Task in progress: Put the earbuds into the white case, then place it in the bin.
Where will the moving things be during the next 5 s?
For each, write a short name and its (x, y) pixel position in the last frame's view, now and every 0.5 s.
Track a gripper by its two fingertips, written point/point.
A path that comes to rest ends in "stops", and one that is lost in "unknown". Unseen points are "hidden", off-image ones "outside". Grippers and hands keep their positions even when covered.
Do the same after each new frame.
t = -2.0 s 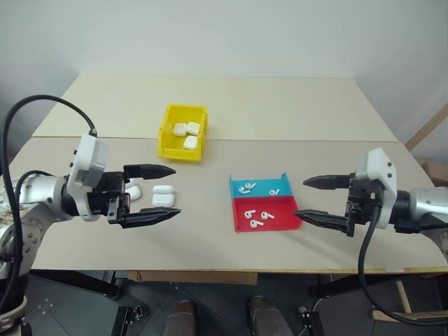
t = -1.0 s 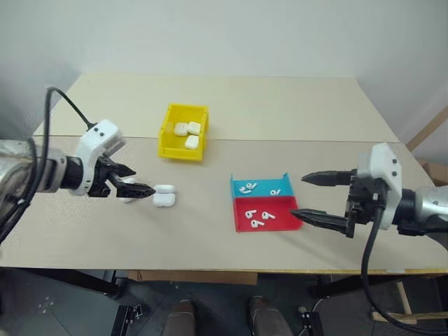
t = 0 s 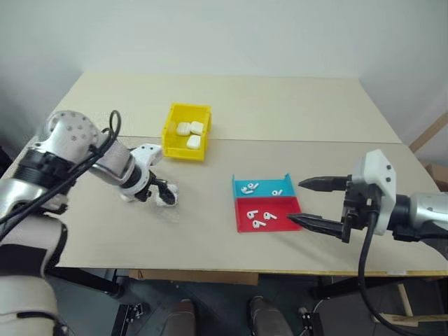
white earbud charging case: (165, 196) (166, 195) (168, 195) (173, 179) (180, 160) (194, 186) (204, 204) (209, 202) (205, 215) stops
left gripper: (160, 190)/(174, 203) (158, 194)/(177, 201) (157, 197)/(181, 200) (165, 181)/(186, 187) (175, 159)/(195, 171) (195, 175)/(203, 206) (206, 190)/(212, 226) (214, 186)/(216, 224) (210, 201)/(214, 235) stops
right gripper: (298, 184)/(286, 216) (298, 186)/(286, 219) (298, 188)/(286, 221) (296, 184)/(284, 217) (295, 180)/(284, 211) (287, 176)/(283, 211) (270, 194)/(270, 225) (265, 206)/(265, 220) (264, 207)/(264, 218) (265, 213)/(265, 223) (265, 214)/(265, 219)

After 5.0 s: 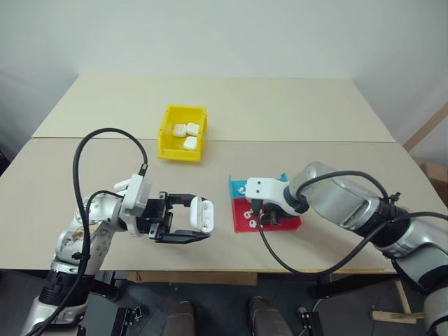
white earbud charging case: (202, 215) (205, 205) (214, 185) (212, 181) (211, 184) (210, 185) (210, 180) (207, 176) (202, 181) (199, 186) (199, 189)
white earbud: (265, 216) hidden (227, 157) (213, 165) (214, 170) (214, 172) (215, 171) (213, 169) (208, 174) (205, 178) (204, 182)
left gripper: (207, 201)/(211, 235) (210, 191)/(214, 226) (219, 172)/(223, 206) (216, 169)/(221, 203) (215, 172)/(220, 206) (215, 174)/(219, 207) (214, 170)/(218, 203) (211, 166)/(216, 198) (206, 169)/(211, 203) (204, 173)/(209, 207) (203, 176)/(208, 210)
right gripper: (265, 214)/(265, 219) (258, 186)/(258, 191) (223, 153)/(220, 158) (209, 161)/(207, 168) (210, 164)/(207, 173) (212, 165)/(207, 178) (217, 165)/(209, 191) (246, 160)/(238, 192) (262, 155)/(263, 174) (267, 174)/(276, 190) (262, 182)/(268, 195)

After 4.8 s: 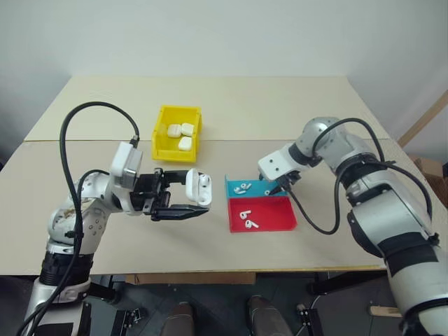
white earbud charging case: (199, 188) (198, 189) (198, 189) (201, 180) (204, 170) (207, 164) (207, 164) (207, 164) (209, 163) (214, 167) (226, 176)
white earbud: (204, 181) (203, 182) (203, 182) (206, 173) (209, 164) (214, 158) (213, 157) (212, 157) (214, 156) (220, 161) (232, 170)
white earbud: (269, 192) (269, 192) (269, 192) (258, 169) (247, 146) (226, 139) (220, 153) (213, 167) (214, 169) (219, 174) (231, 183)
left gripper: (204, 176)/(209, 210) (203, 176)/(208, 211) (203, 176)/(208, 211) (206, 169)/(211, 201) (208, 161)/(215, 192) (211, 155)/(218, 185) (211, 155)/(218, 184) (211, 155)/(218, 184) (212, 154)/(219, 184) (217, 157)/(223, 188) (229, 166)/(231, 197)
right gripper: (260, 179)/(268, 195) (264, 187)/(269, 195) (266, 189)/(268, 194) (256, 166)/(256, 171) (246, 142)/(243, 148) (225, 134)/(221, 142) (217, 146)/(212, 158) (209, 158)/(204, 175) (217, 159)/(211, 189) (242, 149)/(239, 165) (226, 147)/(226, 152)

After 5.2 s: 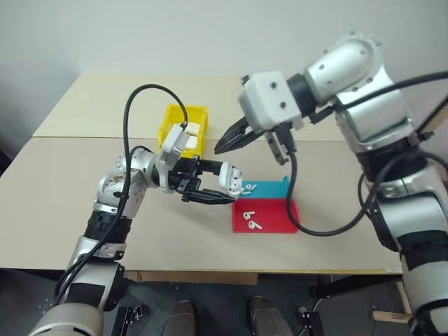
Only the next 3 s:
white earbud charging case: (230, 179) (232, 182) (221, 169) (204, 146) (191, 121) (182, 124) (178, 145)
left gripper: (234, 169)/(235, 200) (237, 169)/(234, 200) (224, 160)/(225, 186) (204, 139)/(213, 160) (185, 119)/(202, 128) (173, 115)/(192, 123) (165, 113)/(190, 127)
right gripper: (215, 149)/(215, 153) (227, 162)/(229, 166) (253, 129)/(253, 133) (270, 164)/(271, 166) (259, 159)/(260, 162) (262, 151)/(263, 154) (272, 154)/(272, 157)

